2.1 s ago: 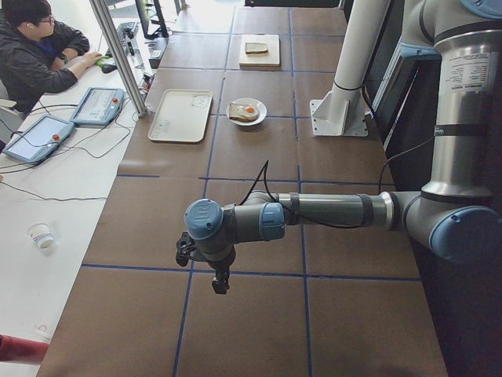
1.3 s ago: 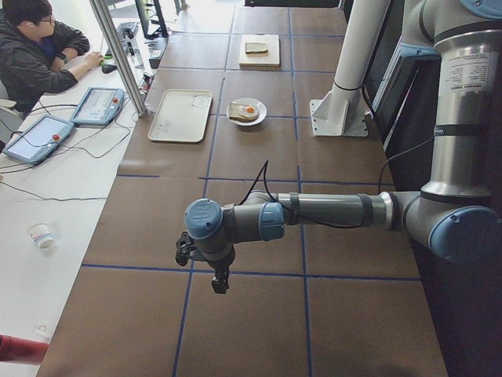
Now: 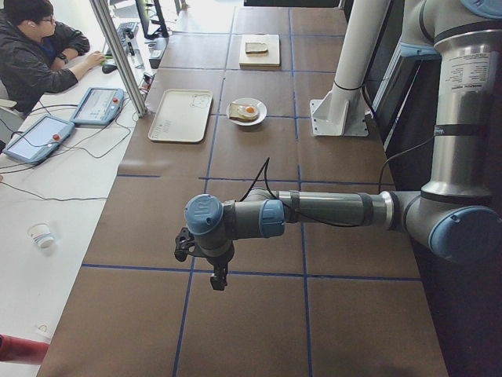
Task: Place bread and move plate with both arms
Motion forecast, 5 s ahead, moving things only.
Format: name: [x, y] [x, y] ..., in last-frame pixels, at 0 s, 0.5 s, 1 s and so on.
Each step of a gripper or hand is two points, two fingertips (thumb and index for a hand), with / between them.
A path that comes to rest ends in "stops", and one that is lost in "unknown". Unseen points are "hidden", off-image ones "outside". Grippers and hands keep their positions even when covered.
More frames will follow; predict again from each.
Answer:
hand on the left: [100, 53]/[106, 56] [100, 53]/[106, 55] [89, 49]/[95, 50] [55, 38]/[60, 36] [43, 34]/[49, 31] [44, 35]/[51, 31] stops
robot's left gripper: [225, 284]/[230, 255] [223, 282]/[229, 253] [223, 280]/[229, 251] [223, 279]/[229, 250] [222, 277]/[228, 248] stops
robot's right gripper: [245, 9]/[246, 5] [248, 20]/[250, 16] [252, 35]/[254, 30] [254, 46]/[256, 40] [252, 49]/[254, 43] [254, 49]/[256, 43] stops

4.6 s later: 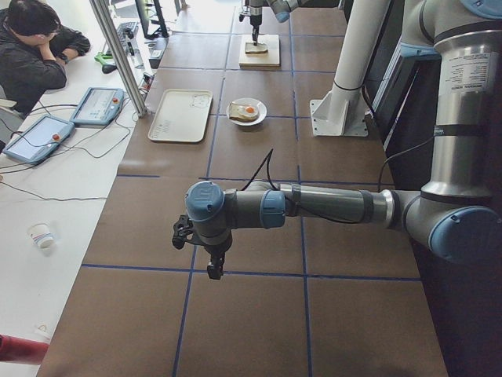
plain bread slice: [256, 48] [256, 48] [256, 48] [254, 43] [252, 36] [241, 40] [235, 61] [241, 86] [245, 102] [245, 106] [245, 107]
robot's right gripper: [256, 48]/[256, 46] [256, 48]/[256, 47] [255, 46]/[255, 46] [255, 36]/[255, 36] [253, 29]/[253, 29] [240, 32]/[240, 32] [236, 53]/[236, 53] [246, 82]/[246, 82] [246, 95]/[246, 95] [246, 100]/[246, 100] [246, 101]/[246, 100]

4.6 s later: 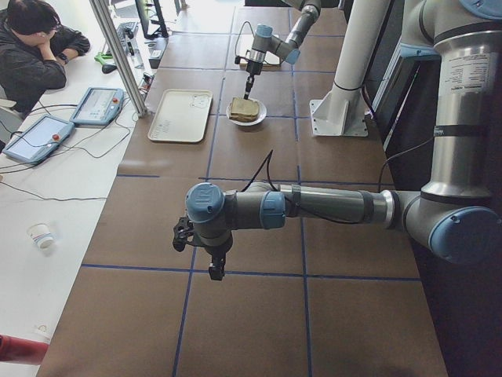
hand on the left: [46, 34]/[54, 29] [46, 34]/[54, 29] [46, 34]/[54, 29] [46, 34]/[54, 29] [46, 34]/[54, 29] [46, 34]/[54, 29] [46, 34]/[54, 29] [48, 35]/[53, 30] [50, 38]/[53, 31] [53, 40]/[52, 33] [56, 43]/[56, 37]
robot's left gripper: [222, 274]/[227, 246] [221, 273]/[227, 245] [214, 258]/[220, 230] [210, 216]/[216, 193] [213, 183]/[215, 160] [218, 168]/[217, 147] [229, 152]/[226, 131] [242, 138]/[239, 121] [247, 133]/[244, 115] stops
robot's right gripper: [246, 100]/[246, 100] [246, 101]/[246, 100] [239, 91]/[241, 89] [232, 72]/[234, 66] [234, 54]/[232, 44] [233, 40]/[231, 31] [233, 36]/[231, 28] stops

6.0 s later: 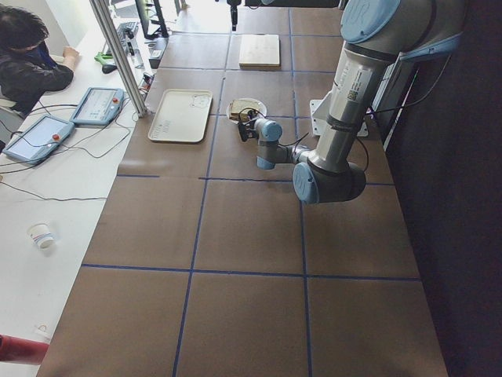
plain bread slice: [245, 108] [245, 108] [244, 107] [241, 103] [234, 94] [217, 96] [197, 101] [178, 105] stops
white plate with egg toast: [246, 112] [246, 112] [246, 111] [243, 106] [237, 97] [221, 99] [201, 104] [182, 108] stops
hand on the left: [64, 53]/[66, 47] [64, 53]/[66, 47] [64, 53]/[66, 47] [64, 53]/[66, 47] [64, 53]/[66, 47] [64, 52]/[63, 48] [63, 52]/[60, 48] [62, 52]/[57, 49] [63, 42]/[62, 36] [41, 33]/[40, 26] [22, 29]/[19, 22]
robot's left gripper: [252, 127]/[249, 117] [251, 126]/[249, 117] [251, 123]/[249, 119] [249, 117]/[249, 116] [242, 107]/[241, 106] [216, 102]/[216, 101] [198, 111]/[198, 110] [193, 115]/[193, 114] [193, 118]/[191, 114] [196, 128]/[187, 113] [187, 144]/[178, 124]
robot's right gripper: [234, 33]/[233, 25] [234, 33]/[233, 25] [234, 32]/[233, 24] [235, 32]/[234, 24] [235, 30]/[234, 22] [237, 24]/[236, 17] [236, 22]/[235, 15] [235, 23]/[235, 16] [235, 23]/[235, 16] [236, 23]/[235, 16] [240, 20]/[238, 12]

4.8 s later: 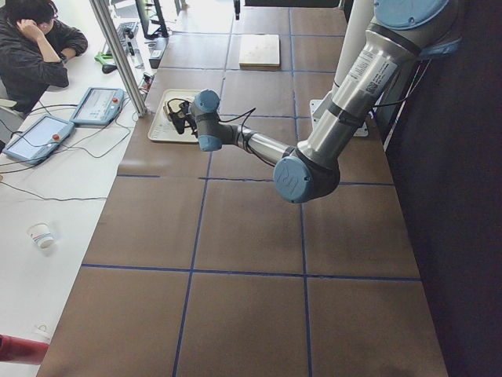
robot's left gripper: [194, 133]/[184, 116] [183, 166]/[176, 144] [184, 214]/[185, 190] [202, 254]/[206, 228] [225, 280]/[231, 253] [231, 277]/[237, 248] [233, 285]/[238, 256] [233, 294]/[238, 264] stops
robot's right gripper: [237, 23]/[236, 15] [244, 15]/[241, 7] [255, 7]/[252, 1] stops

